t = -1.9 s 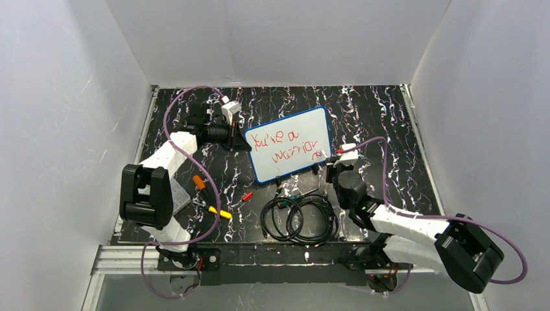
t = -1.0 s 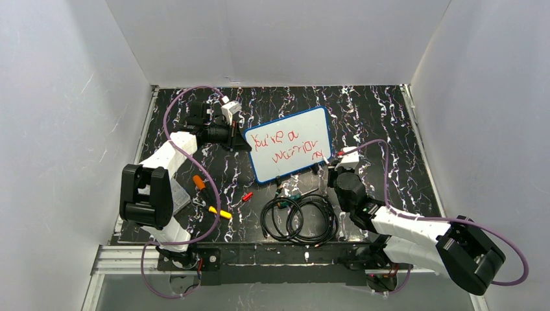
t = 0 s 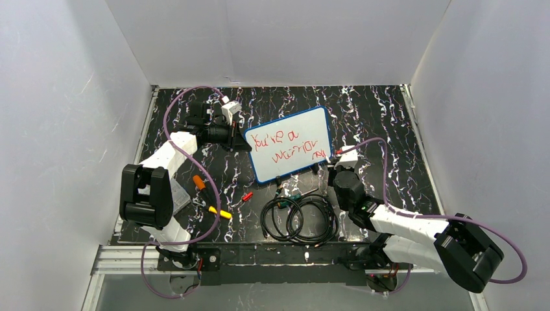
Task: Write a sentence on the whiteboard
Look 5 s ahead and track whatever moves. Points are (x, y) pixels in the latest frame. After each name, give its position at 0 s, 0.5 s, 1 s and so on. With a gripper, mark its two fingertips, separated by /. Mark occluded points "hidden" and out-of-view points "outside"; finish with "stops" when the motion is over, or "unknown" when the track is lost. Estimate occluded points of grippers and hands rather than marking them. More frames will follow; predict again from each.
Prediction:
white marker pen: (333, 165) (332, 163) (332, 160) (335, 164) (335, 163) (342, 165) (347, 163) (338, 165) (323, 174) stops
robot's left gripper: (251, 148)/(252, 148) (251, 148)/(252, 148) (251, 148)/(252, 148) (251, 148)/(252, 148) (251, 148)/(252, 148) (250, 148)/(252, 149) (239, 153)/(250, 159) (245, 185)/(256, 191) (241, 198)/(250, 202) stops
robot's right gripper: (333, 162)/(333, 162) (333, 160)/(334, 160) (333, 153)/(334, 153) (337, 161)/(337, 160) (336, 160)/(336, 160) (343, 160)/(343, 160) (349, 160)/(350, 160) (337, 163)/(338, 163) (325, 172)/(325, 172) stops

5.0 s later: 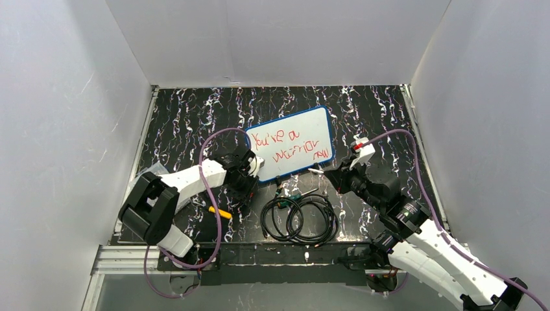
white marker pen: (323, 173) (324, 172) (318, 175) (304, 183) (294, 191) (286, 200) stops
red marker cap: hidden hidden hidden (257, 195) (266, 205) (267, 210) stops
robot's left gripper: (242, 201)/(247, 203) (244, 201)/(248, 203) (247, 201)/(249, 202) (253, 199)/(254, 200) (262, 209)/(263, 211) (264, 214)/(264, 215) stops
robot's right gripper: (327, 170)/(327, 170) (328, 170)/(328, 169) (327, 171)/(327, 170) (310, 179)/(310, 179) (301, 185)/(301, 185) (298, 190)/(298, 190) stops

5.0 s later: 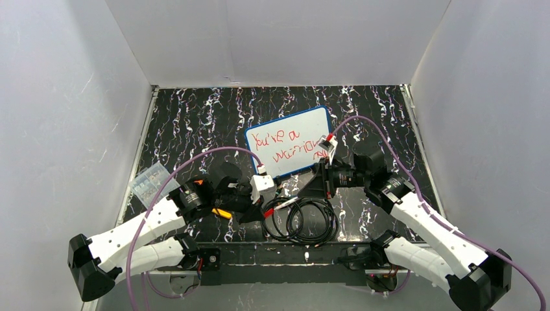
white marker pen: (286, 203) (285, 204) (284, 205) (285, 207) (285, 207) (285, 205) (283, 206) (276, 204) (263, 198) (248, 195) (248, 195)
red marker cap: (267, 214) (267, 215) (267, 216) (269, 217) (270, 215) (273, 212) (270, 214) (262, 211) (248, 203) (234, 192) (234, 192)
robot's left gripper: (265, 216)/(265, 218) (265, 217)/(265, 218) (264, 218)/(265, 220) (264, 220)/(265, 222) (267, 215)/(268, 217) (269, 213)/(270, 214) (267, 215)/(268, 216) (253, 182)/(266, 200) (207, 159)/(231, 165) (193, 158)/(221, 161) (184, 158)/(213, 158)
robot's right gripper: (298, 193)/(299, 193) (297, 193)/(298, 193) (296, 195)/(296, 195) (294, 198)/(294, 198) (293, 198)/(293, 198) (293, 196)/(293, 196) (288, 199)/(288, 199) (283, 195)/(283, 195) (263, 192)/(263, 192) (257, 186)/(275, 177) (325, 148)/(348, 147)

